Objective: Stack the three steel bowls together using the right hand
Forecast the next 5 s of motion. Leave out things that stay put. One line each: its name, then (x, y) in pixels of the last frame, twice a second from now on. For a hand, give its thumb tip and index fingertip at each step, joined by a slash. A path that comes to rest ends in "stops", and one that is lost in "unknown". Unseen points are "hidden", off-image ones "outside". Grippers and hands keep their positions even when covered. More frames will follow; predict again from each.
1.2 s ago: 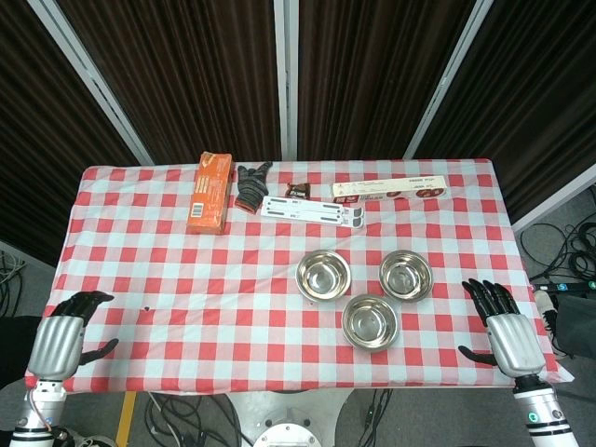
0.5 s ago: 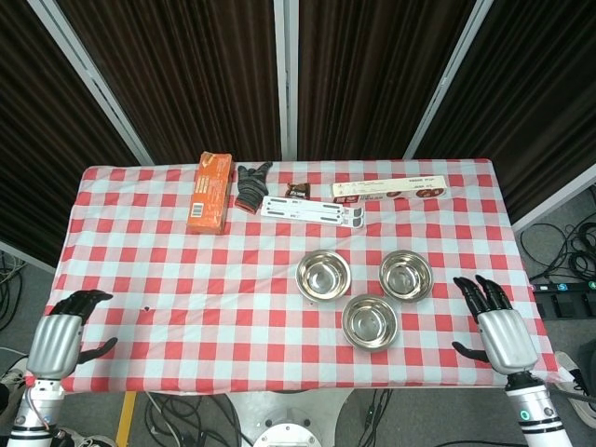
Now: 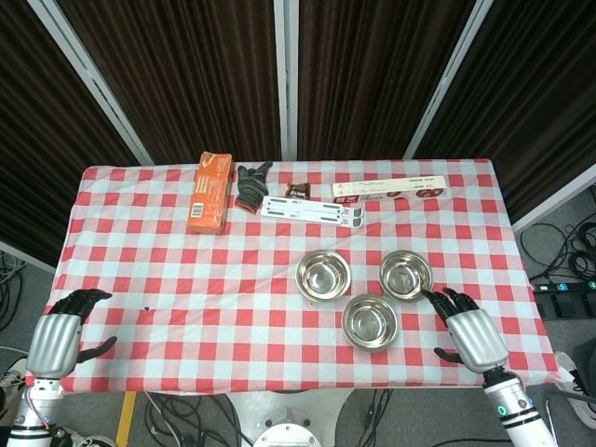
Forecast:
steel bowl: (370, 322) (370, 322) (370, 322) (369, 321) (368, 318) (368, 316) (359, 303) (338, 275) (315, 273) (310, 276) (310, 276)
steel bowl: (323, 276) (323, 276) (323, 276) (323, 276) (323, 276) (323, 276) (323, 276) (323, 276) (317, 276) (310, 277) (310, 277)
left robot hand: (116, 337)/(112, 295) (105, 339)/(100, 296) (101, 339)/(95, 297) (98, 338)/(91, 297) (98, 338)/(92, 297) (98, 338)/(91, 297) (97, 337)/(89, 297) (94, 336)/(86, 295) (92, 335)/(83, 293) (97, 336)/(89, 295) (101, 337)/(95, 296)
right robot hand: (435, 349)/(422, 291) (403, 363)/(386, 324) (386, 355)/(368, 325) (375, 350)/(362, 326) (371, 345)/(361, 326) (370, 342)/(360, 323) (360, 329)/(350, 312) (339, 302)/(329, 285) (328, 298)/(313, 270) (357, 296)/(327, 250) (394, 307)/(375, 261)

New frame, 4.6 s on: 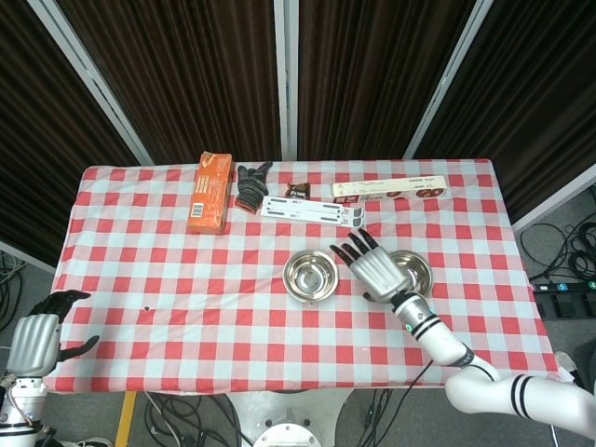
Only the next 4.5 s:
steel bowl: (406, 276) (406, 276) (406, 276) (406, 276) (407, 276) (406, 275) (373, 261) (334, 262) (313, 272) (309, 275)
left robot hand: (98, 336)/(90, 295) (102, 338)/(97, 297) (104, 338)/(99, 296) (106, 338)/(101, 296) (108, 338)/(103, 296) (108, 338)/(103, 296) (105, 337)/(100, 295) (100, 337)/(94, 295) (98, 336)/(91, 295) (104, 335)/(99, 293)
right robot hand: (364, 294)/(331, 246) (401, 311)/(386, 264) (402, 312)/(393, 272) (398, 306)/(391, 275) (398, 301)/(391, 277) (396, 299)/(391, 277) (367, 287)/(360, 268) (333, 290)/(323, 270) (329, 303)/(302, 259) (395, 302)/(377, 243)

